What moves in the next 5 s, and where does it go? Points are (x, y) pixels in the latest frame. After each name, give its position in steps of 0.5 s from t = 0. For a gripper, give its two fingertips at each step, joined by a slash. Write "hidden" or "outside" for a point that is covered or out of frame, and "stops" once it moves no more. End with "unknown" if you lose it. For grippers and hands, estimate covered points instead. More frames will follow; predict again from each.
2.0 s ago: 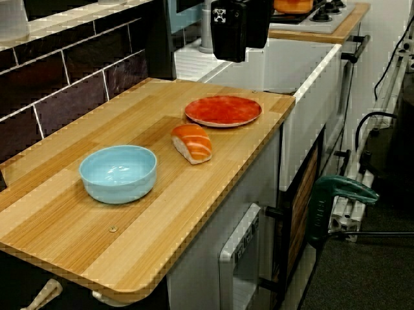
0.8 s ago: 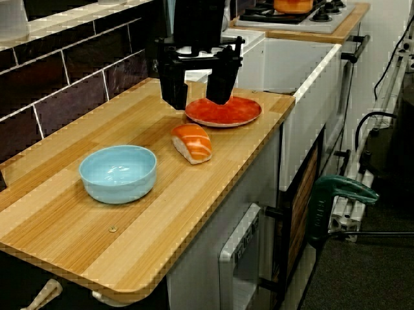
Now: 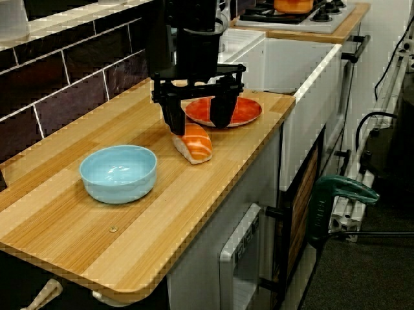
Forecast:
salmon sushi toy: (192, 143) (193, 142) (194, 142) (197, 136) (211, 108) (225, 80) (239, 52) (234, 72) (228, 92) (223, 108) (223, 108)
black robot gripper: (179, 134)/(219, 127) (176, 140)/(217, 132) (173, 146)/(214, 137) (174, 145)/(215, 136) (192, 117)/(228, 108) (209, 89)/(241, 80) (227, 61)/(254, 52) (222, 75)/(250, 68) (217, 90)/(246, 83) (208, 100)/(239, 93) (185, 88)/(218, 81)

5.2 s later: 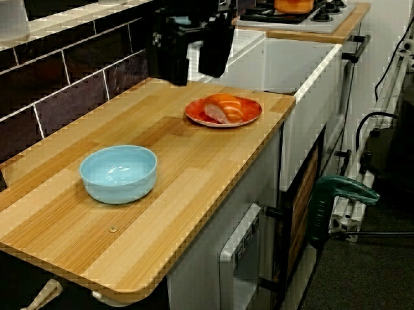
light blue bowl: (118, 174) (118, 174) (118, 174) (118, 174) (118, 174) (118, 174) (126, 139) (136, 95) (152, 66) (177, 58) (183, 60)
black robot gripper: (176, 84)/(210, 76) (159, 112)/(197, 103) (141, 140)/(183, 130) (128, 164)/(171, 154) (130, 173)/(168, 166) (133, 181)/(166, 177) (145, 143)/(170, 142) (159, 94)/(177, 95) (177, 62)/(189, 65) (200, 55)/(212, 59) (204, 58)/(215, 63)

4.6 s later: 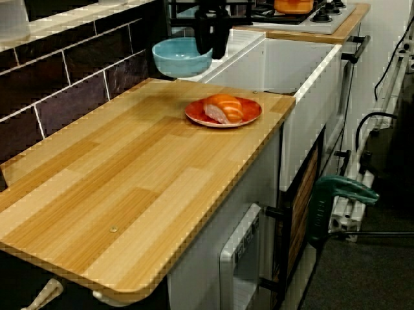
light blue bowl: (182, 57) (183, 61) (184, 65) (186, 69) (188, 72) (184, 73) (188, 82) (190, 87) stops
black robot gripper: (204, 54)/(216, 58) (204, 60)/(214, 64) (205, 65)/(214, 69) (207, 69)/(216, 73) (208, 73)/(218, 77) (205, 75)/(214, 79) (201, 79)/(220, 82) (200, 76)/(228, 77) (201, 69)/(238, 68) (206, 74)/(243, 70) (213, 88)/(246, 80)

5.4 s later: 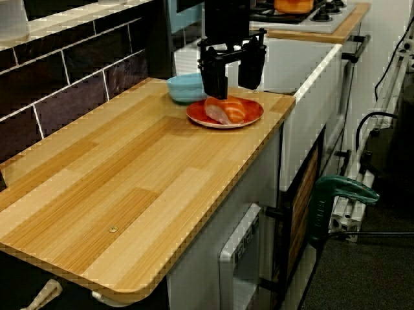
salmon sushi toy: (225, 109) (225, 109) (225, 109) (226, 110) (227, 110) (216, 117) (207, 127) (198, 137) (182, 145) (155, 148) (129, 151)
red plate: (225, 112) (225, 112) (225, 112) (225, 113) (224, 113) (220, 120) (213, 129) (204, 139) (198, 146) (195, 148) (192, 150)
black robot gripper: (218, 99)/(248, 88) (216, 106)/(245, 95) (214, 112)/(242, 103) (215, 119)/(242, 111) (215, 125)/(242, 119) (205, 133)/(230, 125) (195, 144)/(220, 135) (186, 156)/(211, 145) (169, 165)/(196, 153) (142, 170)/(171, 157) (116, 175)/(146, 160)

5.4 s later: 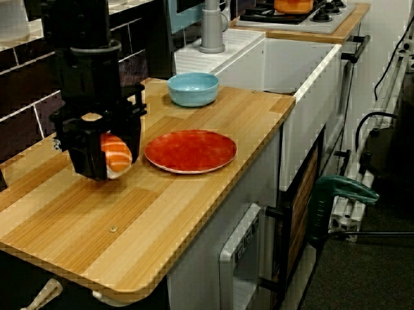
salmon sushi toy: (107, 154) (103, 166) (99, 178) (97, 183) stops
black robot gripper: (94, 179)/(125, 163) (95, 191)/(128, 170) (96, 203)/(131, 177) (113, 184)/(147, 160) (143, 145)/(172, 127) (172, 106)/(197, 94) (184, 82)/(206, 73) (169, 80)/(191, 70) (177, 92)/(197, 80) (187, 106)/(206, 90) (182, 107)/(201, 91)

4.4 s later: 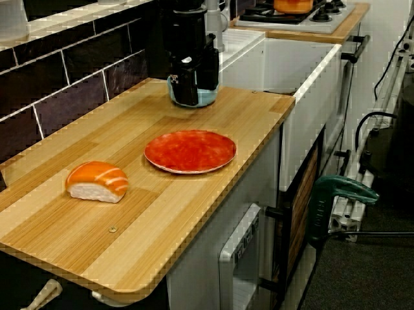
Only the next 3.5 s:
light blue bowl: (193, 90) (192, 90) (191, 90) (190, 90) (192, 91) (191, 88) (179, 71) (157, 77)
black robot gripper: (188, 105)/(206, 90) (183, 107)/(202, 91) (178, 109)/(198, 93) (174, 110)/(194, 94) (175, 108)/(189, 96) (174, 103)/(181, 94) (159, 90)/(167, 79) (135, 98)/(144, 86)

